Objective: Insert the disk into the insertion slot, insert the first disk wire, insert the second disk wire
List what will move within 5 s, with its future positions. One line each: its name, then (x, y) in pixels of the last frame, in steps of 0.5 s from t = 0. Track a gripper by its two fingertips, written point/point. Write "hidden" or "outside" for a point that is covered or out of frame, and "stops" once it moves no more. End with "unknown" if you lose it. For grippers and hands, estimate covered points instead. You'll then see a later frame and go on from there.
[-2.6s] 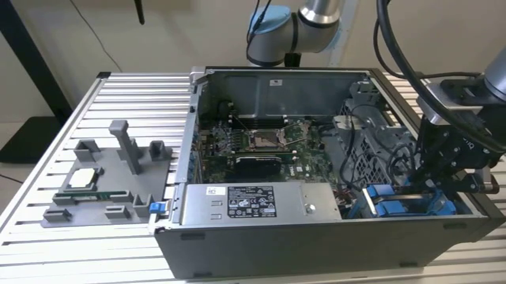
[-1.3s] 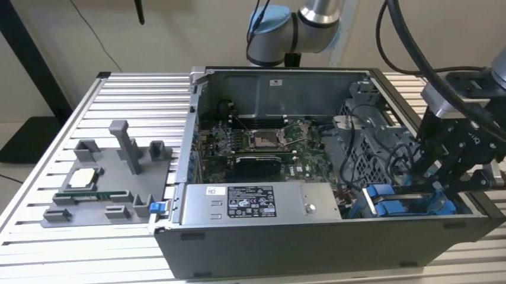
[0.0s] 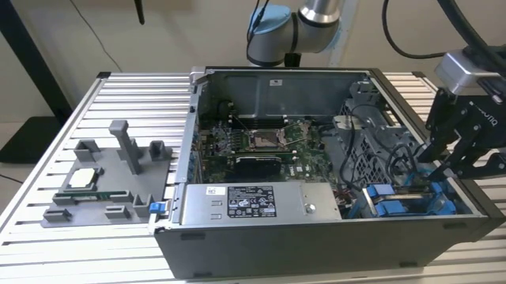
gripper: (420, 141)/(451, 190) (421, 140)/(451, 189) (421, 140)/(451, 189) (424, 140)/(455, 189) (433, 139)/(465, 187) (438, 136)/(470, 184) (438, 133)/(470, 180) (436, 130)/(468, 177) (436, 128)/(468, 174) stops

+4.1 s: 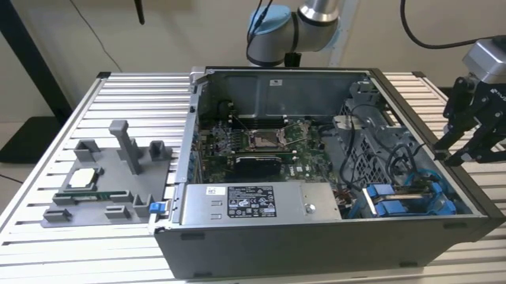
black disk wire: (413, 155) (413, 155) (413, 155) (413, 155) (413, 155) (413, 155) (413, 154) (410, 152) (406, 150) (400, 149) (396, 149)
gripper: (436, 128)/(467, 174) (435, 129)/(466, 174) (433, 129)/(464, 174) (433, 128)/(463, 174) (433, 128)/(462, 174) (440, 154)/(440, 154) (441, 153)/(441, 153) (439, 151)/(439, 151) (433, 148)/(433, 148) (423, 147)/(423, 147) (412, 148)/(412, 148)

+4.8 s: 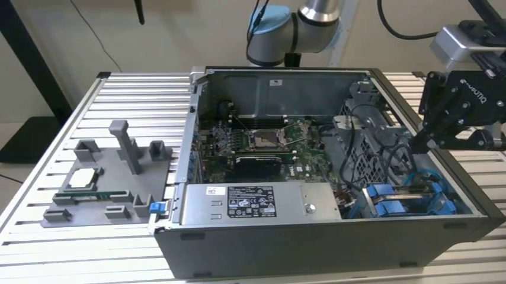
black disk wire: (397, 148) (394, 151) (391, 153) (388, 156) (387, 158) (388, 160) stops
gripper: (417, 148)/(417, 148) (405, 149)/(405, 149) (404, 158)/(404, 158) (404, 165)/(404, 165) (402, 170)/(402, 170) (403, 173)/(403, 173) (407, 177)/(407, 177) stops

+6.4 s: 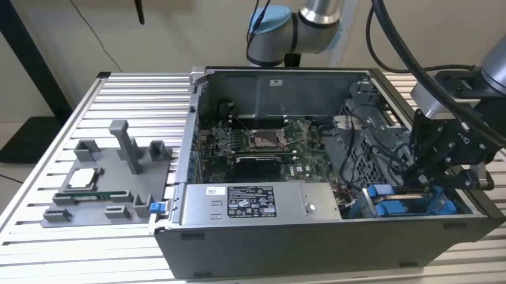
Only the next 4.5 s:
gripper: (410, 180)/(410, 180) (410, 180)/(410, 180) (410, 181)/(410, 181) (409, 182)/(409, 182) (407, 184)/(407, 184) (400, 156)/(426, 205) (406, 147)/(434, 196) (412, 137)/(442, 187) (417, 130)/(449, 180) (418, 128)/(451, 178)

